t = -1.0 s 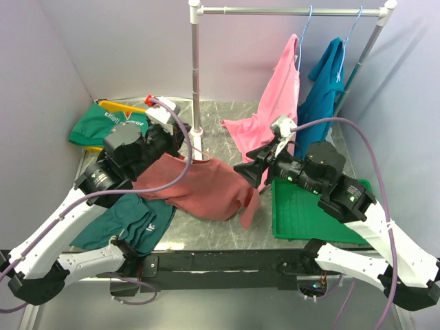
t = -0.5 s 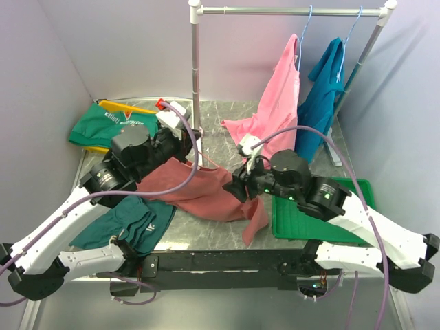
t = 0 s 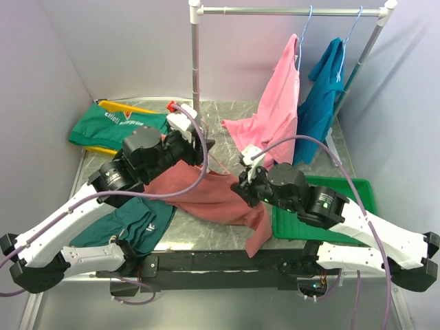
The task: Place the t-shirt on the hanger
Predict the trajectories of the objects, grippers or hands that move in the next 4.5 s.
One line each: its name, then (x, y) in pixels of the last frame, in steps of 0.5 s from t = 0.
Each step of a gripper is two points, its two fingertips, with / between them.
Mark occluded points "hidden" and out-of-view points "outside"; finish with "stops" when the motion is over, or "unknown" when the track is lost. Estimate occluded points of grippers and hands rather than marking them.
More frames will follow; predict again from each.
salmon red t-shirt: (210, 197) (212, 192) (238, 165) (249, 162) (239, 140) (235, 122) (236, 126) stops
pink wire hanger: (210, 162) (217, 155) (265, 107) (256, 93) (250, 64) (255, 43) (250, 51) (250, 55) stops
robot's left gripper: (201, 131)/(214, 141) (179, 118)/(206, 134) (160, 115)/(188, 128) (160, 117)/(185, 128) (159, 119)/(184, 129) (158, 119)/(184, 130) (161, 121)/(186, 132) (174, 130)/(200, 139) (184, 146)/(209, 151) (184, 175)/(207, 175)
robot's right gripper: (232, 186)/(232, 186) (245, 187)/(245, 187) (278, 151)/(278, 151) (264, 140)/(264, 140) (254, 105)/(254, 105) (255, 82)/(255, 82) (248, 88)/(248, 88) (239, 88)/(256, 88) (255, 130)/(278, 127) (251, 184)/(267, 180)

